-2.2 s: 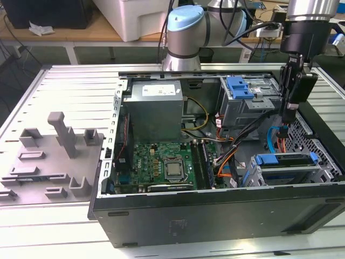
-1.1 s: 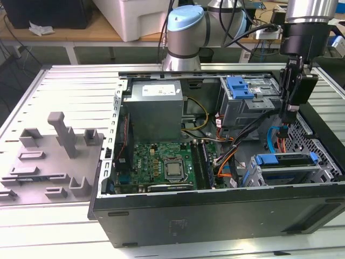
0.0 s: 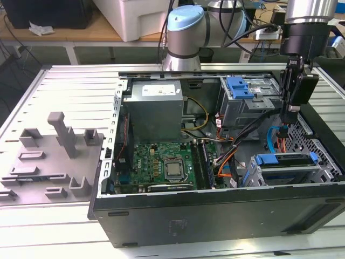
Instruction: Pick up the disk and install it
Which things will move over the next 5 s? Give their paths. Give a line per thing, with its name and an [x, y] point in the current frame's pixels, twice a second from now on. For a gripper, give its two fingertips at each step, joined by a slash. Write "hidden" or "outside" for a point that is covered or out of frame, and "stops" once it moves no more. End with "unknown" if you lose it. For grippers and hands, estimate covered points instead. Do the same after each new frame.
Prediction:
black SATA power connector: [286, 121] [286, 121] [286, 122] [286, 122] [286, 122] [286, 122] [287, 121] [289, 118] [291, 116] [292, 120] [293, 124]
gripper: [287, 118]/[291, 121] [287, 118]/[291, 121] [287, 118]/[291, 121] [288, 120]/[289, 121] [288, 120]/[289, 121] [288, 120]/[289, 121] [289, 119]/[290, 120] [291, 115]/[292, 116] [293, 111]/[294, 112] [294, 113]/[295, 114] [295, 118]/[296, 119]

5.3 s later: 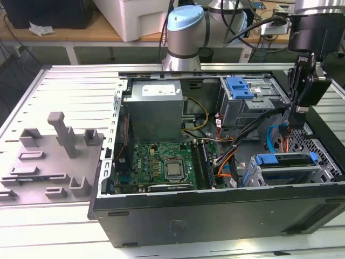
black SATA power connector: [294, 127] [295, 131] [296, 135] [297, 137] [297, 141] [297, 143] [298, 144] [298, 146] stops
gripper: [296, 121]/[297, 122] [298, 125]/[299, 127] [299, 129]/[300, 131] [299, 133]/[300, 134] [299, 136]/[300, 138] [299, 137]/[300, 139] [299, 138]/[301, 140] [300, 141]/[302, 143] stops

